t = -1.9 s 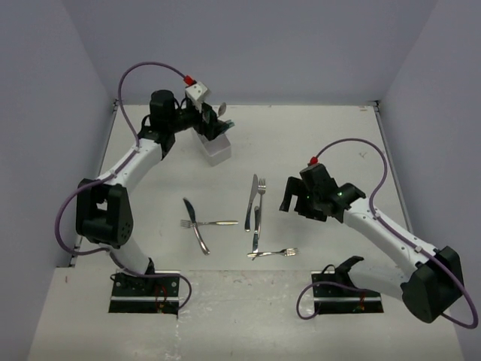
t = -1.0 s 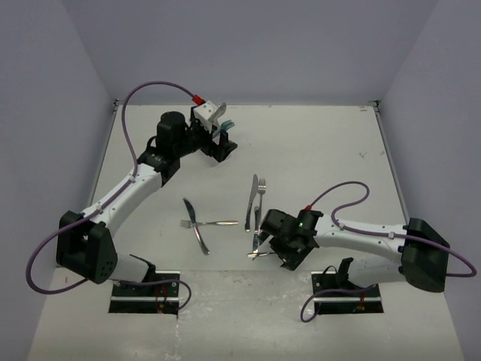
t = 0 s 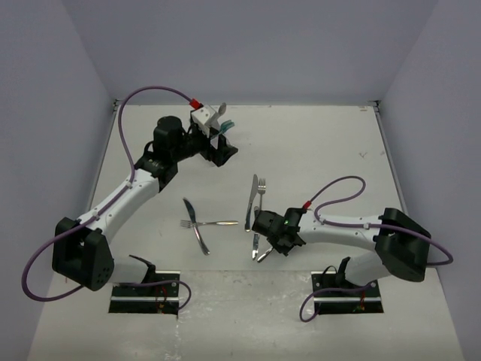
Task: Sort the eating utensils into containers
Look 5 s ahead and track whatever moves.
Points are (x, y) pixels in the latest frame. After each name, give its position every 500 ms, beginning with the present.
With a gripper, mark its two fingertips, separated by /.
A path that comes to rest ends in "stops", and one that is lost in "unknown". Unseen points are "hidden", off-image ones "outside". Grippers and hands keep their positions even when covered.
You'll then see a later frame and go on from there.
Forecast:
short silver fork: (276, 244) (273, 177) (247, 164) (244, 162) (244, 155) (208, 117) (212, 125) (217, 130) stops
long silver fork: (261, 205) (261, 205) (261, 205) (261, 205) (261, 205) (261, 205) (261, 205) (261, 205) (261, 205) (265, 203) (258, 189)
robot's left gripper: (219, 132)/(237, 149) (234, 148)/(247, 160) (235, 150)/(252, 156) (239, 155)/(249, 158) (247, 150)/(247, 150) (213, 109)/(213, 109) (210, 116)/(212, 117) (199, 112)/(218, 123) (186, 116)/(209, 125) (187, 128)/(209, 136) (231, 156)/(247, 164)
robot's right gripper: (276, 245)/(276, 245) (270, 181)/(271, 181) (246, 169)/(246, 169) (244, 170)/(245, 170) (239, 167)/(261, 160) (255, 167)/(279, 167) (257, 178)/(281, 179) (259, 194)/(281, 194) (261, 201)/(269, 201) (268, 202)/(268, 202) (255, 182)/(255, 182)

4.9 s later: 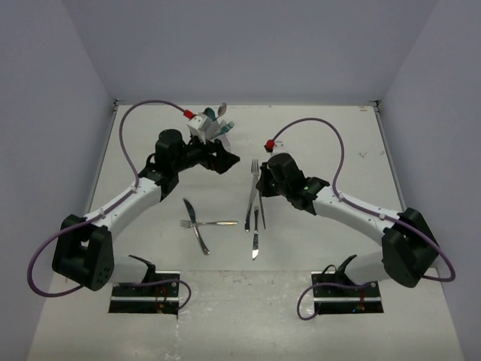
long silver fork: (259, 190) (255, 187) (255, 181) (250, 169) (231, 147) (213, 125) (220, 125) stops
long silver knife: (251, 202) (251, 202) (251, 202) (251, 202) (251, 202) (251, 202) (251, 202) (251, 202) (251, 202) (251, 202) (239, 202)
robot's left gripper: (222, 148)/(239, 158) (239, 163)/(254, 164) (255, 163)/(257, 163) (249, 144)/(249, 144) (226, 94)/(226, 94) (218, 112)/(219, 112) (205, 101)/(224, 115) (196, 129)/(217, 133) (194, 153)/(217, 154) (191, 153)/(214, 154) (190, 155)/(213, 156)
robot's right gripper: (258, 186)/(258, 186) (253, 182)/(253, 182) (255, 175)/(255, 174) (245, 166)/(269, 164) (257, 161)/(282, 162) (257, 172)/(281, 173) (260, 176)/(285, 177) (247, 197)/(271, 193) (251, 223)/(272, 219) (257, 224)/(266, 222) (253, 224)/(254, 223)

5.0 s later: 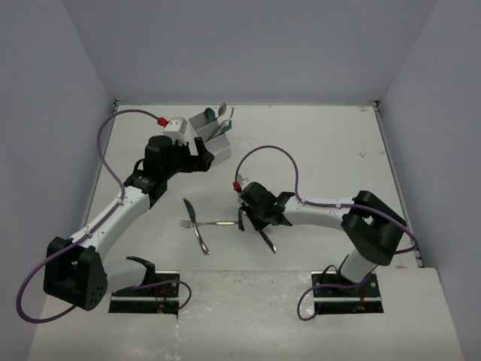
short silver knife: (260, 230) (258, 221) (261, 218) (265, 218) (262, 217) (260, 215) (258, 212) (261, 176) (250, 131) (230, 119) (226, 123)
robot's left gripper: (190, 155)/(213, 156) (198, 158)/(219, 162) (237, 181)/(244, 188) (245, 201)/(247, 206) (249, 215)/(251, 217) (252, 223)/(253, 224) (253, 226)/(253, 226) (256, 205)/(256, 205) (244, 134)/(244, 135) (222, 133)/(222, 133) (220, 130)/(221, 130)
robot's right gripper: (254, 224)/(255, 223) (249, 218)/(250, 217) (253, 212)/(253, 211) (259, 218)/(259, 217) (257, 216)/(257, 215) (256, 217)/(255, 216) (256, 220)/(255, 219) (254, 213)/(252, 183) (272, 176)/(292, 149) (277, 171)/(302, 149) (273, 171)/(296, 150)

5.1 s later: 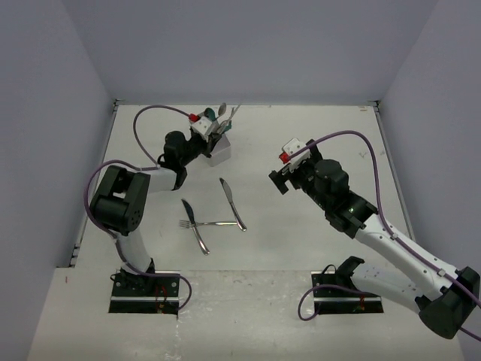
short silver knife: (226, 124) (228, 127) (228, 127) (229, 131) (229, 134) (228, 143) stops
robot's left gripper: (221, 135)/(221, 135) (222, 139)/(222, 140) (221, 138)/(221, 139) (222, 142)/(222, 142) (220, 142)/(222, 144) (216, 141)/(223, 146) (205, 98)/(227, 110) (214, 172)/(240, 167) (218, 209)/(243, 204) (224, 215)/(240, 210) (232, 212)/(232, 212)
robot's right gripper: (273, 170)/(296, 150) (273, 170)/(296, 150) (275, 170)/(299, 150) (275, 170)/(299, 151) (275, 170)/(299, 151) (275, 171)/(298, 151) (272, 166)/(297, 149) (291, 158)/(320, 159) (298, 168)/(326, 173) stops

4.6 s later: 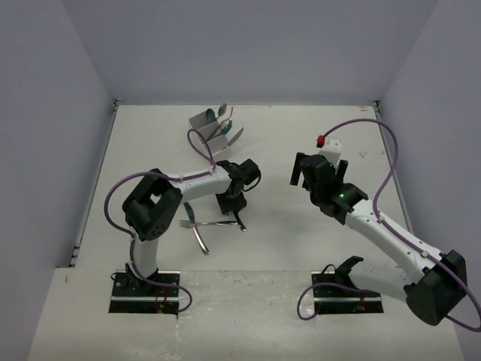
long silver knife: (232, 204) (232, 205) (239, 195) (246, 161) (237, 120) (236, 123) (235, 131) (232, 139) stops
robot's left gripper: (228, 214)/(237, 210) (232, 212)/(232, 212) (238, 206)/(239, 206) (240, 175)/(240, 175) (230, 130)/(230, 130) (228, 128)/(228, 129) (225, 137)/(228, 140) (210, 121)/(233, 135) (190, 207)/(216, 199) (179, 246)/(201, 236) (193, 235)/(201, 230)
robot's right gripper: (299, 171)/(327, 176) (302, 170)/(330, 176) (303, 170)/(332, 175) (305, 169)/(333, 175) (307, 169)/(335, 175) (310, 170)/(338, 176) (313, 169)/(341, 175) (314, 167)/(342, 174) (309, 169)/(337, 176) (304, 171)/(331, 177) (301, 171)/(329, 177)

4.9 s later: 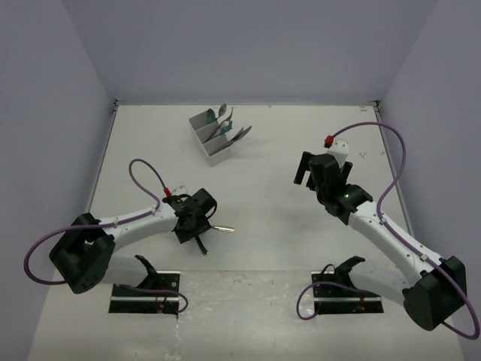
curved silver knife: (193, 227) (195, 226) (199, 228) (215, 185) (232, 114) (226, 116) (227, 128) (230, 128) (229, 132) stops
robot's left gripper: (189, 237)/(203, 229) (198, 232)/(199, 231) (198, 234)/(199, 234) (216, 196)/(218, 196) (228, 124)/(230, 125) (221, 125)/(222, 125) (219, 142)/(220, 143) (221, 135)/(224, 138) (205, 126)/(227, 138) (198, 188)/(221, 175) (199, 232)/(218, 214)
robot's right gripper: (302, 171)/(329, 177) (301, 171)/(329, 177) (302, 171)/(329, 177) (306, 169)/(333, 176) (311, 167)/(339, 174) (315, 165)/(342, 173) (314, 165)/(342, 172) (314, 164)/(341, 171) (313, 163)/(340, 170) (311, 162)/(338, 170) (309, 167)/(335, 175)

